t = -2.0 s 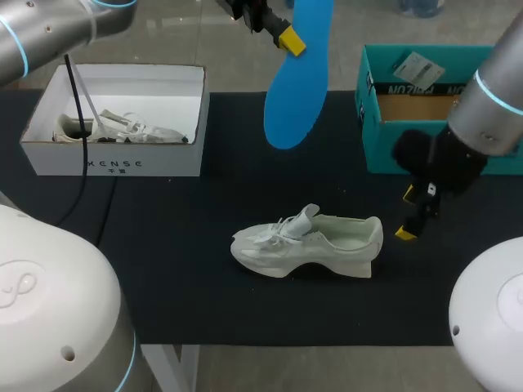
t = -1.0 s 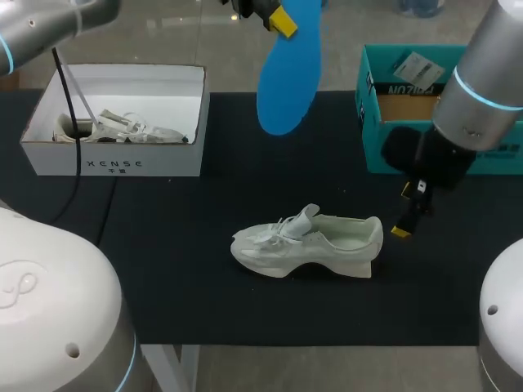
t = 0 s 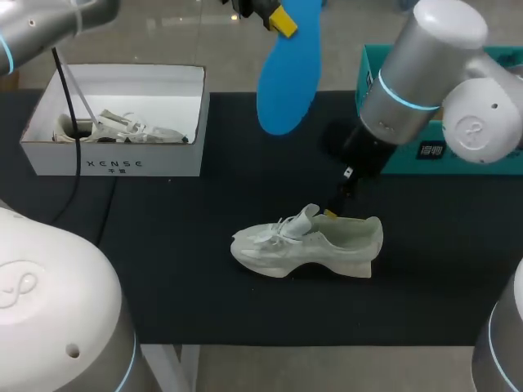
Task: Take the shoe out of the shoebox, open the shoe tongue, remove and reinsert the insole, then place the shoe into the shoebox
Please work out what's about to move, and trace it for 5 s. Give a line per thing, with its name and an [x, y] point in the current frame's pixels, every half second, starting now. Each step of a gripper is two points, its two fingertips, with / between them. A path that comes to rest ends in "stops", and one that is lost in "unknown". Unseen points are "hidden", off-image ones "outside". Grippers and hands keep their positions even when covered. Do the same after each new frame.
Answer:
white sneaker: [309, 246] [309, 246] [309, 246] [309, 246] [305, 245] [306, 236] [325, 221] [329, 223] [338, 231] [347, 240] [358, 229]
robot's right gripper: [332, 217]/[348, 190] [321, 233]/[336, 207] [344, 233]/[353, 205] [342, 242]/[351, 215] [342, 240]/[345, 229] [343, 229]/[344, 227] [364, 213]/[365, 211] [370, 212]/[370, 210] [373, 233]/[374, 231] [383, 256]/[386, 255] [390, 254]/[392, 254]

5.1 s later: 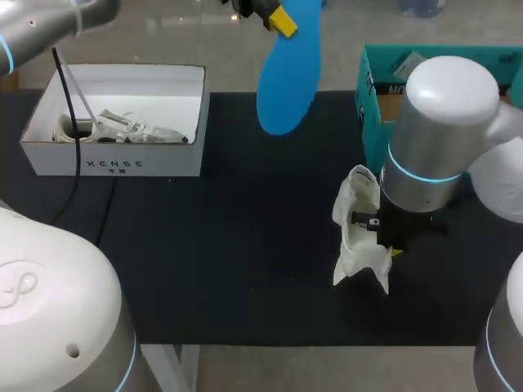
white sneaker: [360, 226] [353, 230] [345, 234] [341, 242] stops
robot's right gripper: [386, 254]/[389, 254] [379, 255]/[382, 256] [373, 260]/[376, 260] [363, 274]/[367, 275] [355, 244]/[389, 249] [365, 219]/[409, 224] [370, 221]/[414, 227] [387, 209]/[422, 216] [399, 188]/[415, 206] [389, 147]/[393, 176] [355, 120]/[358, 151]

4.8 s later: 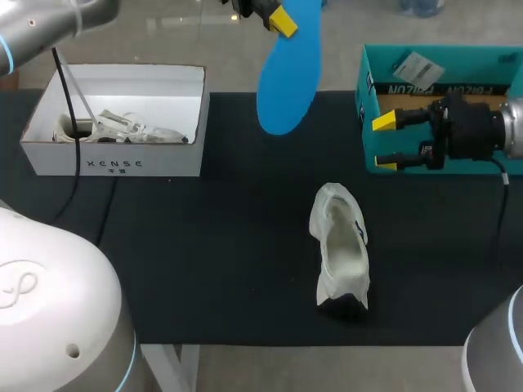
blue and black insole: [293, 55] [293, 55] [293, 55] [293, 55] [290, 56] [277, 65] [266, 91] [259, 105] [255, 111] [251, 117] [249, 124]
robot's left gripper: [292, 34]/[293, 34] [292, 34]/[293, 34] [293, 34]/[293, 34] [292, 34]/[293, 34] [292, 34]/[293, 34] [277, 39]/[277, 39] [258, 91]/[258, 91] [250, 107]/[250, 107] [250, 103]/[250, 104] [253, 108]/[252, 109] [243, 138]/[242, 139]
robot's right gripper: [372, 129]/[375, 160] [333, 114]/[337, 147] [320, 112]/[325, 143] stops

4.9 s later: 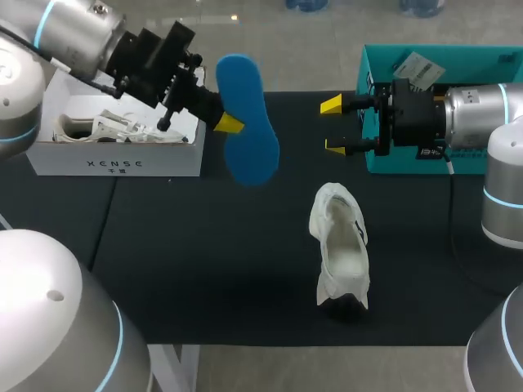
blue and black insole: [248, 122] [253, 134] [257, 147] [258, 153] [254, 150] [284, 148] [310, 147] [322, 146] [317, 147] stops
robot's left gripper: [242, 129]/[241, 129] [252, 160]/[252, 161] [252, 162]/[252, 163] [252, 146]/[252, 146] [254, 149]/[254, 150] [274, 153]/[274, 153] [310, 143]/[309, 144] [318, 143]/[318, 144] [312, 147]/[312, 147] [309, 149]/[309, 150] [313, 151]/[313, 157]
robot's right gripper: [321, 111]/[325, 143] [321, 111]/[325, 143] [321, 111]/[325, 143] [321, 112]/[325, 143] [321, 112]/[325, 143] [320, 112]/[325, 143] [320, 112]/[325, 143] [320, 112]/[325, 143] [320, 112]/[325, 143] [322, 123]/[323, 133] [322, 127]/[323, 129]

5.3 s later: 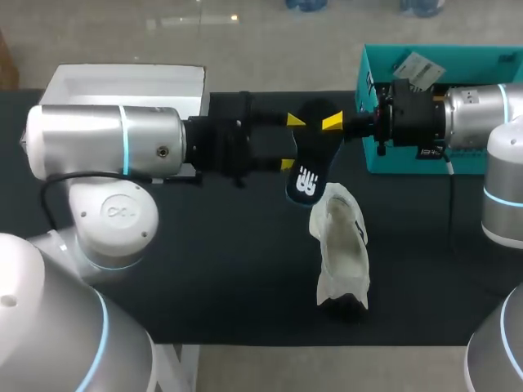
blue and black insole: [315, 150] [315, 157] [315, 158] [315, 158] [315, 158] [315, 158] [314, 161] [312, 172] [319, 173] stops
robot's left gripper: [303, 128]/[299, 155] [285, 117]/[264, 161] [275, 118]/[239, 146] [277, 119]/[237, 143] [288, 109]/[243, 125] [316, 95]/[266, 106] [316, 88]/[265, 97] [316, 88]/[265, 97] [316, 88]/[264, 97] [310, 86]/[260, 102] [280, 111]/[239, 140]
robot's right gripper: [322, 127]/[323, 129] [322, 127]/[322, 129] [322, 127]/[322, 129] [322, 127]/[323, 129] [322, 127]/[322, 129] [322, 127]/[323, 129] [322, 127]/[322, 129] [317, 141]/[317, 143] [330, 140]/[330, 142] stops

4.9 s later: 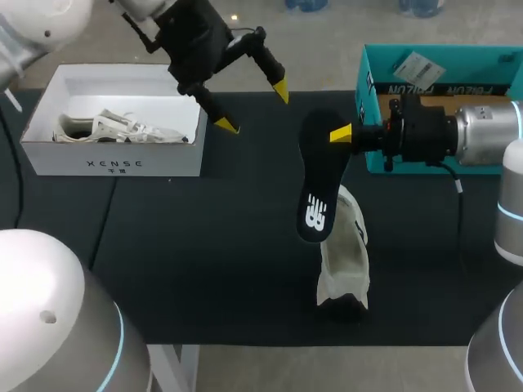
blue and black insole: [323, 174] [323, 174] [323, 174] [323, 174] [323, 174] [323, 174] [323, 174] [321, 174] [316, 177] [312, 182] [306, 193]
robot's left gripper: [284, 103]/[241, 130] [280, 122]/[253, 162] [281, 118]/[270, 164] [283, 131]/[274, 173] [304, 141]/[295, 182] [311, 146]/[306, 170] [313, 154]/[311, 168] [315, 160]/[315, 161] [309, 167]/[309, 167] [305, 171]/[305, 172] [300, 180]/[300, 181]
robot's right gripper: [330, 140]/[330, 142] [330, 140]/[330, 142] [330, 140]/[330, 142] [330, 140]/[330, 142] [330, 140]/[330, 142] [330, 140]/[330, 142] [330, 140]/[330, 142] [330, 139]/[330, 141] [352, 134]/[354, 148] [398, 126]/[415, 143] [404, 137]/[430, 141]

